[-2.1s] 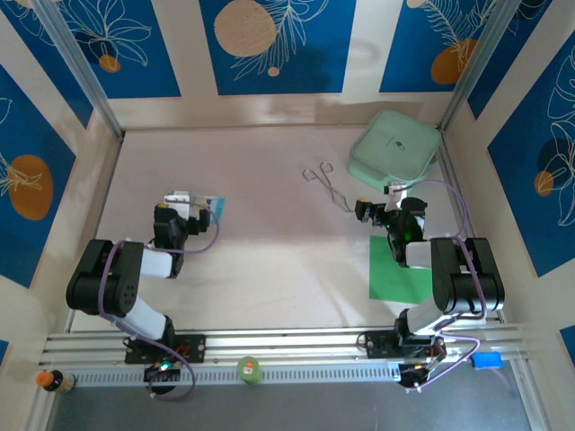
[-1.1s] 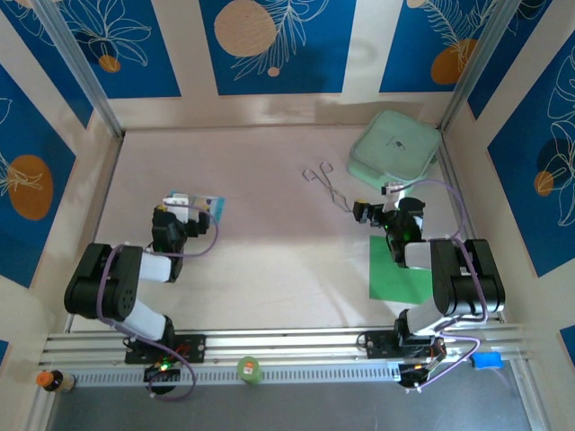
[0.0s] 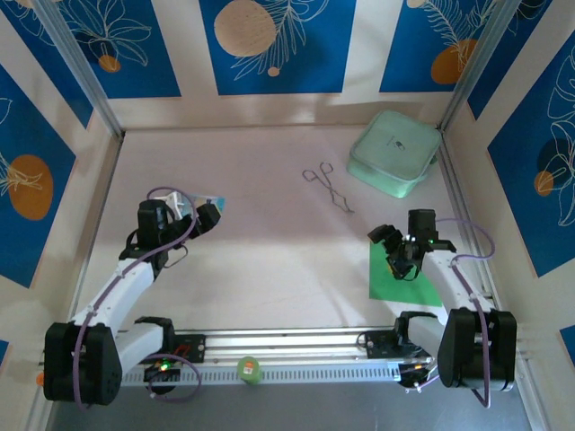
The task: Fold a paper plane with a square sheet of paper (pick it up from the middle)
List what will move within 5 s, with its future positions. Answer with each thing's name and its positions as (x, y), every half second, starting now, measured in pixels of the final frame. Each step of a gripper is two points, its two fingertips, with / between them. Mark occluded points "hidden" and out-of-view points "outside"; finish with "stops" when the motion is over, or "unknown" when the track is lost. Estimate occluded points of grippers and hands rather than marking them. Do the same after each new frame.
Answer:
green square paper sheet: (404, 270) (385, 266) (328, 262) (328, 262) (307, 267) (286, 273) (273, 270) (274, 262) stops
robot's left gripper: (195, 223)/(216, 211) (194, 223)/(216, 211) (194, 225)/(216, 212) (201, 228)/(222, 217) (209, 227)/(232, 219) (182, 223)/(211, 215) (196, 225)/(222, 220) (224, 240)/(242, 237) (256, 254)/(278, 255) (262, 256)/(287, 257) (261, 257)/(287, 259)
robot's right gripper: (373, 240)/(389, 265) (348, 247)/(365, 269) (294, 241)/(311, 264) (320, 237)/(340, 258) (308, 244)/(327, 264) (289, 250)/(302, 273) (278, 245)/(286, 270) (282, 232)/(297, 255) (322, 237)/(341, 258) (333, 242)/(352, 261) (325, 248)/(346, 266)

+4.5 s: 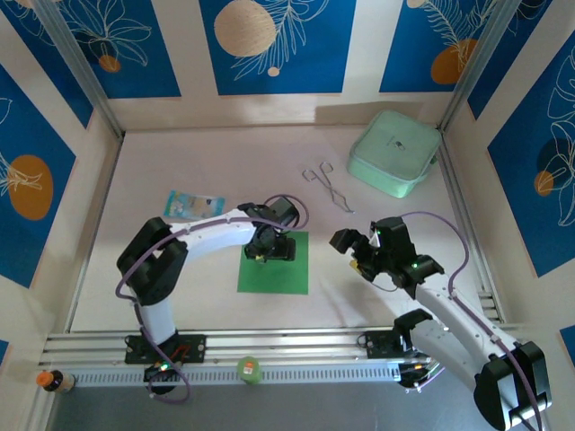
green square paper sheet: (274, 262) (274, 262) (274, 262) (274, 262) (274, 262) (274, 262) (274, 262) (277, 262) (282, 262) (287, 262) (302, 252)
robot's left gripper: (262, 256)/(287, 257) (261, 257)/(287, 259) (261, 257)/(288, 258) (261, 257)/(288, 257) (260, 259)/(287, 259) (260, 259)/(287, 260) (260, 260)/(286, 260) (261, 259)/(286, 260) (262, 259)/(285, 260) (278, 258)/(291, 259) (296, 244)/(305, 244)
robot's right gripper: (333, 243)/(352, 261) (325, 248)/(345, 266) (320, 248)/(341, 266) (318, 249)/(340, 266) (317, 251)/(339, 268) (317, 246)/(339, 263) (320, 246)/(342, 263) (321, 244)/(344, 261) (335, 234)/(356, 249) (340, 233)/(358, 248) (340, 236)/(361, 254)

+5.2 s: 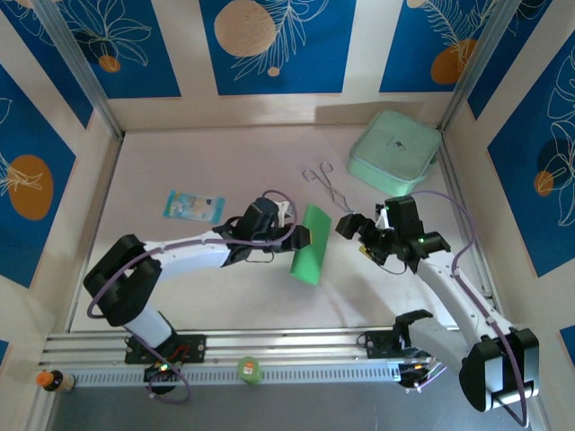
green square paper sheet: (311, 245) (313, 250) (305, 254) (298, 256) (296, 255) (291, 257) stops
robot's left gripper: (303, 240)/(310, 238) (303, 245)/(309, 241) (293, 256)/(299, 252) (287, 255)/(294, 251) (277, 254)/(290, 249) (271, 254)/(284, 252) stops
robot's right gripper: (339, 230)/(361, 247) (335, 227)/(351, 243) (325, 238)/(339, 250) (316, 244)/(332, 256) (316, 246)/(333, 257) (313, 249)/(329, 261) stops

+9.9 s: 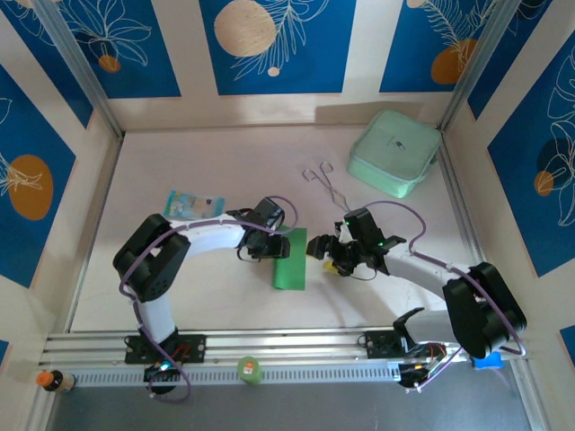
robot's left gripper: (268, 255)/(283, 255) (268, 255)/(283, 256) (268, 255)/(283, 256) (268, 256)/(284, 256) (276, 241)/(290, 240) (291, 230)/(292, 230) (288, 238)/(288, 238) (284, 241)/(284, 241) (284, 233)/(284, 232) stops
robot's right gripper: (308, 254)/(325, 265) (310, 255)/(318, 259) (298, 254)/(298, 254) (298, 256)/(298, 256) (300, 251)/(300, 251) stops

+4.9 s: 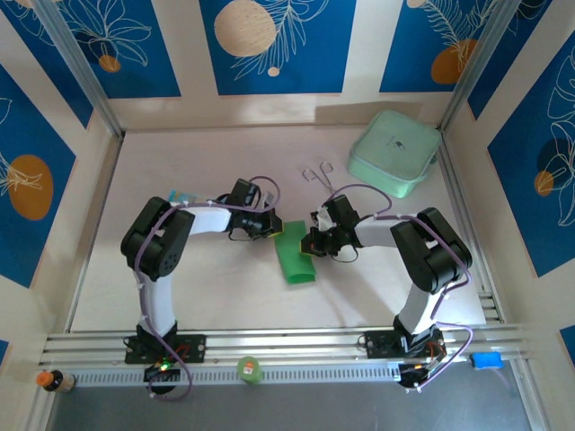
robot's left gripper: (282, 231)/(282, 231) (280, 228)/(280, 227) (274, 220)/(274, 220) (276, 214)/(276, 214) (287, 242)/(288, 242) (281, 254)/(282, 254) (287, 252)/(287, 252) (281, 265)/(282, 265) (286, 263)/(286, 263) (284, 271)/(284, 271) (287, 271)/(287, 270)

